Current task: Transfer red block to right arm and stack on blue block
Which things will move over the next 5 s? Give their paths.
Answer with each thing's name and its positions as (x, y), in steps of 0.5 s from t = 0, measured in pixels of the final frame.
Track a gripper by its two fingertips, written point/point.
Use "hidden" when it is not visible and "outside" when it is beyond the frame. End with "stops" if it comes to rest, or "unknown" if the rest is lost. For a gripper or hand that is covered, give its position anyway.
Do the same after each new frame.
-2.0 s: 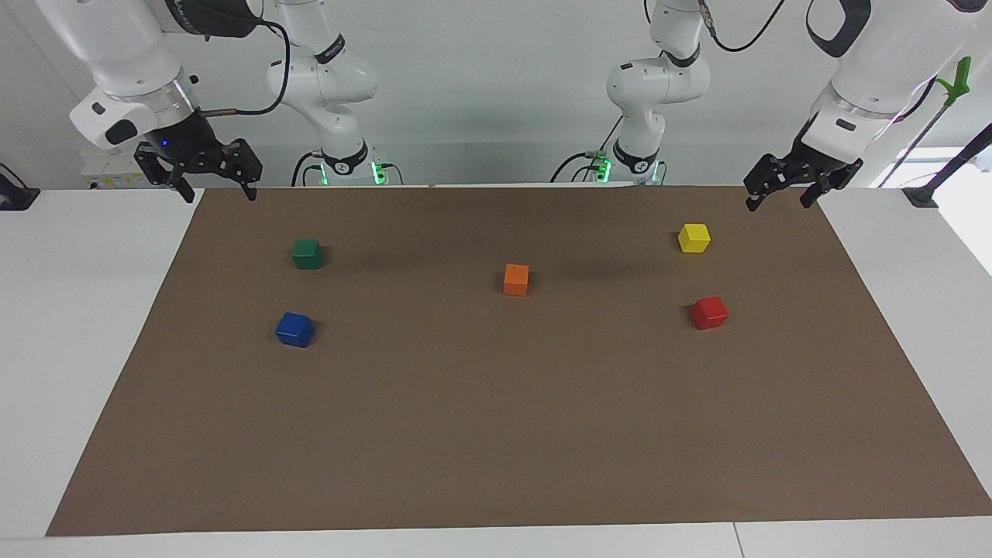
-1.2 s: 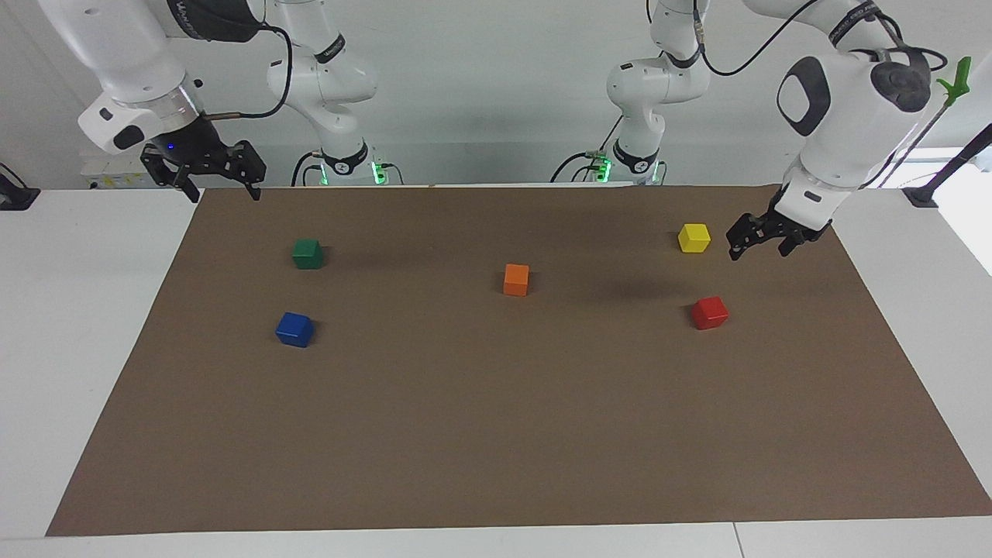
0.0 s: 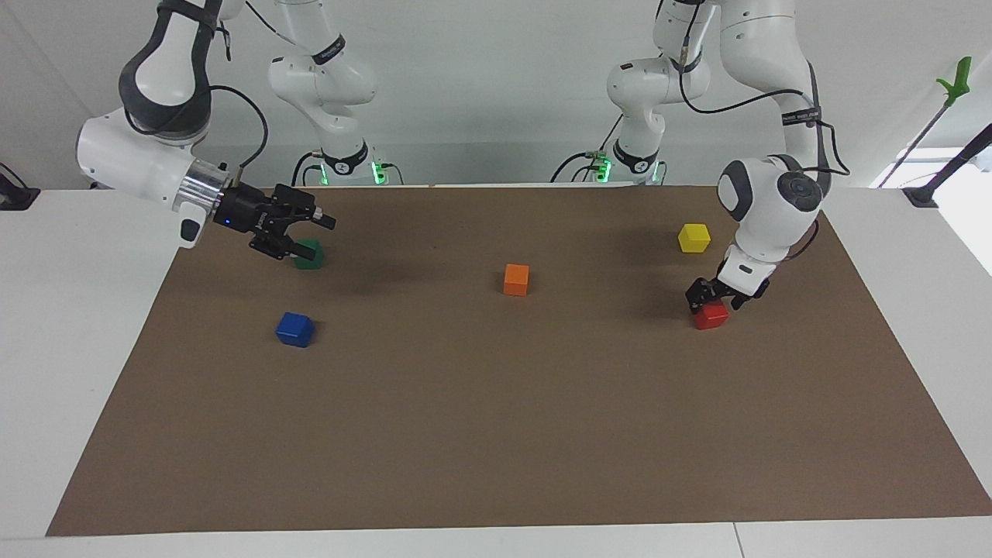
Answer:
red block: (710, 313) (711, 313) (694, 275) (625, 219) (551, 192) (514, 189) (502, 188) stops
robot's left gripper: (696, 312)/(735, 307) (699, 315)/(720, 311) (681, 277)/(699, 267) (597, 216)/(606, 200) (549, 207)/(548, 185) (513, 204)/(508, 181) (501, 202)/(497, 181) (503, 203)/(499, 181) (505, 202)/(500, 181) (499, 198)/(494, 171) (508, 185)/(502, 149)
robot's right gripper: (316, 254)/(335, 226) (386, 251)/(390, 216) (460, 222)/(449, 188) (481, 204)/(454, 180) (494, 194)/(462, 176) (503, 202)/(472, 187) (518, 195)/(487, 181) (522, 191)/(494, 178) (521, 186)/(501, 178) stops

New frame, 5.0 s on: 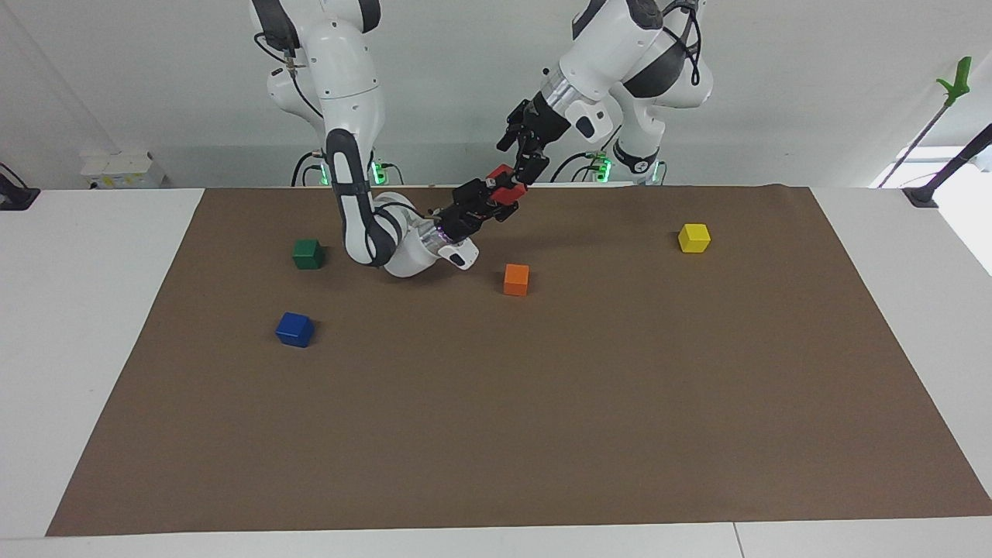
red block: (505, 186) (502, 192) (493, 193) (481, 192) (468, 179) (455, 175) (428, 189) (373, 223) (319, 261) (297, 292) (290, 312)
robot's left gripper: (506, 186)/(500, 151) (586, 189)/(583, 152) (682, 210)/(691, 183) (725, 204)/(758, 185) (753, 221)/(796, 205) (749, 229)/(792, 215) (739, 238)/(785, 226) (740, 237)/(786, 225) (737, 224)/(783, 213) stops
robot's right gripper: (525, 184)/(508, 175) (525, 195)/(508, 185) (515, 189)/(499, 177) (498, 201)/(489, 186) (492, 190)/(489, 172) (471, 189)/(476, 170) (439, 201)/(456, 185) (367, 234)/(393, 228) (311, 268)/(340, 270) (291, 302)/(317, 306) (281, 319)/(306, 324)

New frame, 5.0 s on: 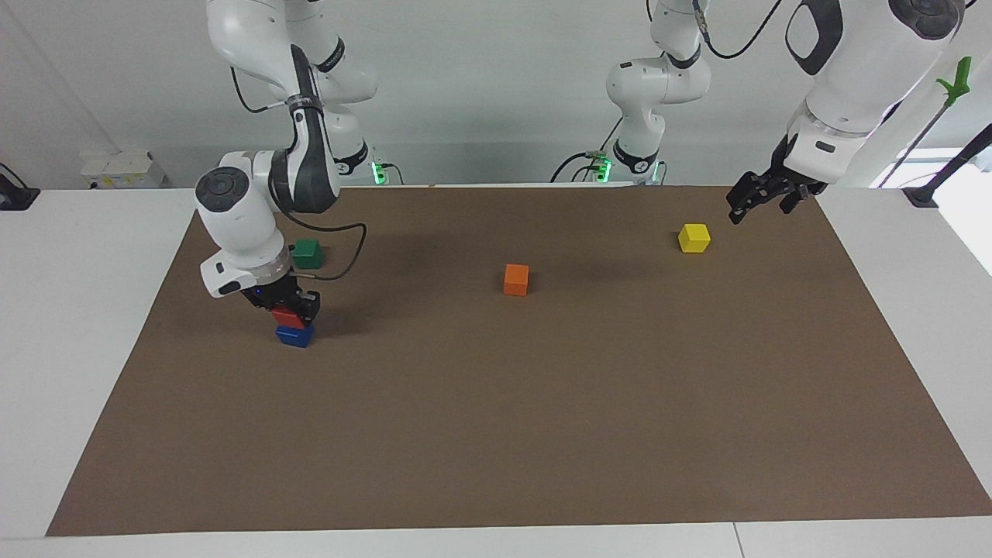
robot's left gripper: (737, 219)/(784, 208) (733, 218)/(781, 208) (728, 218)/(774, 209) (716, 216)/(763, 208) (711, 214)/(758, 208) (711, 214)/(758, 208) (712, 213)/(760, 207) (720, 210)/(767, 203) stops
robot's right gripper: (281, 318)/(306, 323) (281, 328)/(305, 335) (274, 329)/(297, 337) (275, 328)/(298, 335) (275, 328)/(298, 335) (266, 322)/(304, 335) (256, 321)/(297, 333) (217, 288)/(269, 294) (212, 229)/(267, 231) (197, 187)/(256, 185) (182, 192)/(241, 190)

